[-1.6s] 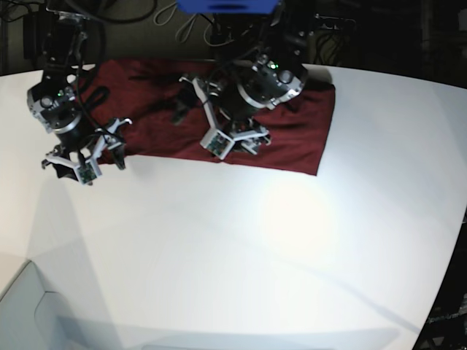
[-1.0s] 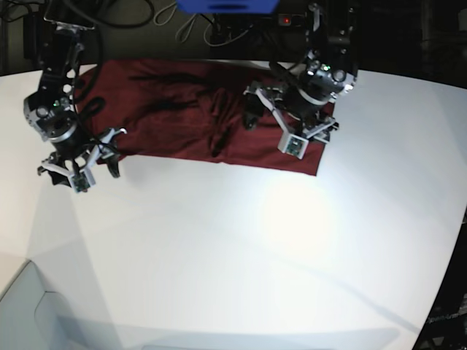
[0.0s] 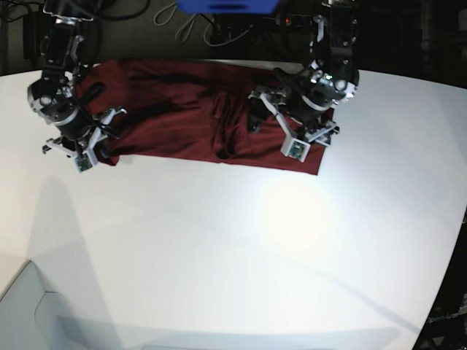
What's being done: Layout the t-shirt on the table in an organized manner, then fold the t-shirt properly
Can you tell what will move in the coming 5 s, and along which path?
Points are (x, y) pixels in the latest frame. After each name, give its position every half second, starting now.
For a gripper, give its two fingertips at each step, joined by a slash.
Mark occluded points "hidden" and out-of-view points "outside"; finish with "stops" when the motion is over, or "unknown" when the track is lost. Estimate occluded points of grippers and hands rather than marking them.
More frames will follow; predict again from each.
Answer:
dark red t-shirt: (207, 115) (208, 114) (208, 113) (209, 112) (207, 113) (207, 113) (208, 114) (214, 118) (215, 120) (213, 120) (215, 125)
robot's left gripper: (288, 143)/(253, 128) (288, 143)/(253, 128) (289, 146)/(253, 130) (289, 145)/(253, 130) (289, 145)/(253, 130) (289, 146)/(253, 130) (289, 145)/(253, 130) (304, 145)/(268, 132) (308, 150)/(271, 136) (324, 159)/(284, 145) (364, 138)/(326, 131)
robot's right gripper: (110, 156)/(100, 161) (97, 148)/(96, 149) (98, 126)/(97, 127) (92, 121)/(91, 121) (96, 127)/(74, 138) (83, 109)/(57, 118) (97, 115)/(71, 123) (111, 126)/(86, 131) (111, 135)/(94, 139) (103, 139)/(101, 140) (97, 159)/(95, 160)

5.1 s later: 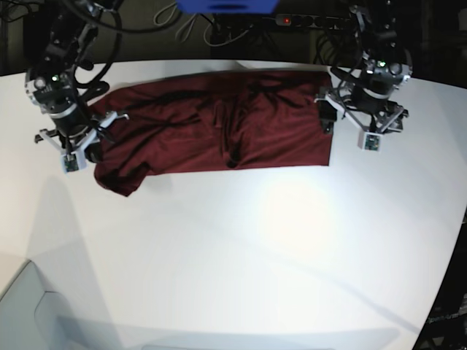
dark red t-shirt: (216, 126) (231, 123) (248, 122) (264, 122) (269, 122) (275, 121) stops
robot's left gripper: (364, 138)/(326, 132) (377, 144)/(340, 140) (386, 140)/(349, 138) (387, 132)/(362, 130) (355, 141)/(354, 141) (348, 144)/(348, 144) (348, 142)/(348, 142) (348, 142)/(348, 142) (348, 143)/(348, 143) (348, 142)/(348, 142) (364, 133)/(364, 133)
robot's right gripper: (99, 161)/(97, 161) (148, 150)/(146, 151) (232, 153)/(230, 155) (260, 179)/(258, 181) (283, 169)/(281, 171) (330, 142)/(329, 145) (328, 160)/(327, 162) (340, 158)/(339, 161) (338, 144)/(335, 152) (335, 132)/(323, 160) (312, 125)/(300, 149)

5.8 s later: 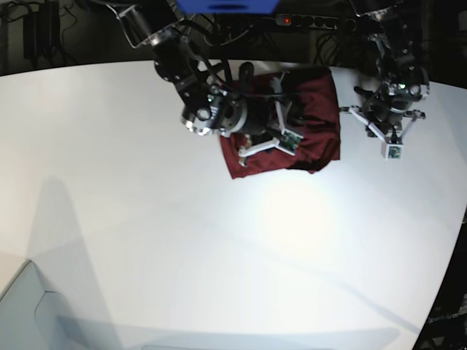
robot's left gripper: (366, 133)/(366, 133) (367, 134)/(366, 134) (368, 134)/(368, 134) (397, 143)/(396, 143) (350, 175)/(341, 173) (346, 176)/(325, 170) (326, 169)/(306, 161) (319, 169)/(300, 159) (314, 168)/(314, 168) (349, 177)/(348, 177) (352, 157)/(352, 157)
robot's right gripper: (306, 123)/(299, 136) (314, 120)/(313, 122) (337, 84)/(336, 87) (333, 79)/(333, 81) (333, 77)/(332, 79) (333, 77)/(332, 79) (333, 77)/(332, 79) (332, 77)/(331, 79) (332, 78)/(332, 81) (332, 79)/(332, 81) (333, 70)/(333, 72)

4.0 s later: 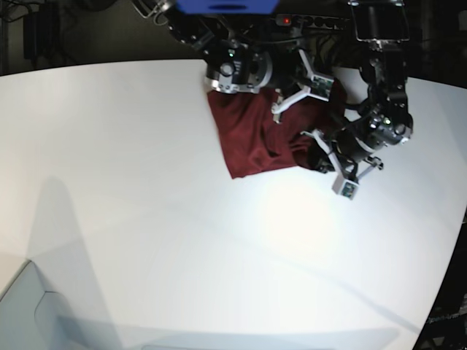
dark red t-shirt: (278, 122) (282, 122) (286, 122) (290, 118) (290, 118) (290, 118) (290, 117) (286, 121) (276, 131) (270, 139) (270, 139)
robot's left gripper: (314, 168)/(314, 168) (349, 177)/(348, 177) (352, 157)/(352, 157) (352, 156)/(351, 156) (378, 160)/(350, 155) (415, 163)/(386, 163) (388, 119)/(359, 120) (365, 117)/(336, 115) (347, 152)/(319, 151) (369, 152)/(341, 148) (344, 144)/(319, 145)
robot's right gripper: (332, 78)/(332, 81) (332, 79)/(332, 81) (333, 70)/(333, 72) (337, 51)/(337, 54) (339, 41)/(335, 64) (323, 63)/(316, 89) (262, 127)/(246, 151) (250, 135)/(234, 156) (248, 134)/(232, 153) (232, 157)/(213, 175) (233, 161)/(213, 181)

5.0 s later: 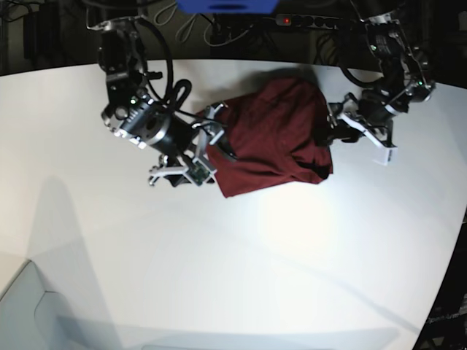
dark red t-shirt: (270, 139) (270, 139) (269, 139) (258, 141) (245, 144) (233, 145) (220, 139) (200, 143) (190, 141) stops
robot's left gripper: (344, 144)/(319, 145) (328, 134)/(305, 137) (326, 132)/(303, 135) (308, 141)/(285, 145) (284, 149)/(276, 151) (260, 161)/(256, 160) (240, 180)/(237, 175) (208, 188)/(206, 182) (187, 184)/(187, 178) (178, 177)/(179, 171) (179, 180)/(180, 173)
robot's right gripper: (233, 161)/(213, 181) (232, 159)/(210, 181) (225, 158)/(203, 179) (225, 157)/(203, 178) (224, 158)/(201, 179) (182, 179)/(156, 195) (150, 173)/(124, 185) (131, 167)/(104, 177) (126, 162)/(100, 171) (122, 149)/(95, 157) (124, 145)/(97, 153)

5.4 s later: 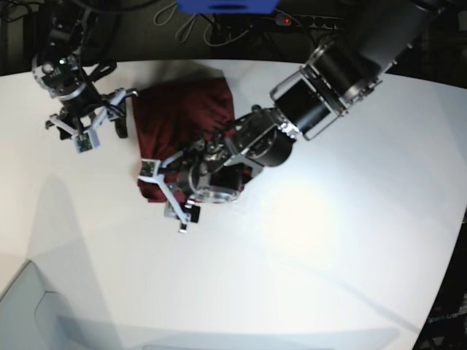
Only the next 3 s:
robot's left gripper: (174, 198)/(180, 168) (170, 245)/(171, 210) (310, 242)/(301, 233) (365, 92)/(365, 92) (371, 34)/(371, 34) (316, 6)/(316, 6) (337, 27)/(336, 27)
robot's right gripper: (124, 139)/(98, 147) (124, 140)/(98, 148) (90, 133)/(86, 133) (59, 69)/(58, 69) (82, 28)/(81, 28) (159, 0)/(158, 0) outside

